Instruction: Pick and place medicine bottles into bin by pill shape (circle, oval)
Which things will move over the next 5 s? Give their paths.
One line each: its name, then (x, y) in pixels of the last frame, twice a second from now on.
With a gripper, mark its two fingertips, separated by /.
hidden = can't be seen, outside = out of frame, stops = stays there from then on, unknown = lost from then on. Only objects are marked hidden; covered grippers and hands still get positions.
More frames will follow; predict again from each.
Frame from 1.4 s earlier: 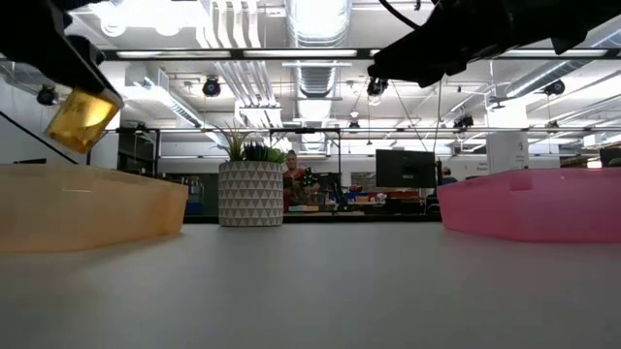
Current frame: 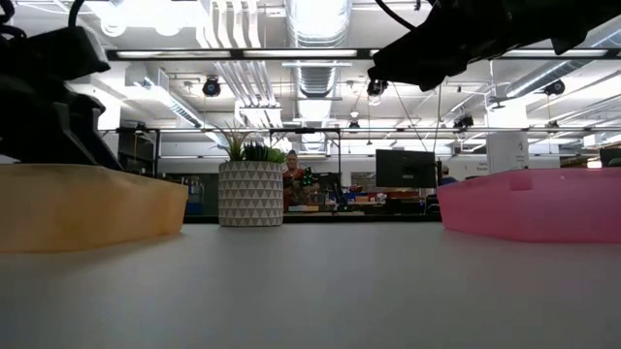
robot's left gripper: (118, 170)/(105, 174) (115, 177)/(102, 184) (117, 170)/(101, 175) (159, 80)/(144, 73) (226, 23)/(216, 21) (212, 44)/(211, 44) (165, 53)/(165, 53) (154, 63)/(154, 63) (157, 82)/(157, 82) stops
robot's right gripper: (371, 56)/(366, 70) (371, 56)/(367, 70) (371, 56)/(367, 70) (371, 57)/(366, 68) (371, 40)/(366, 47) (408, 25)/(404, 32) (469, 34)/(462, 44) (489, 48)/(481, 55) (491, 55)/(483, 64) (491, 53)/(482, 69) (491, 54)/(482, 69)

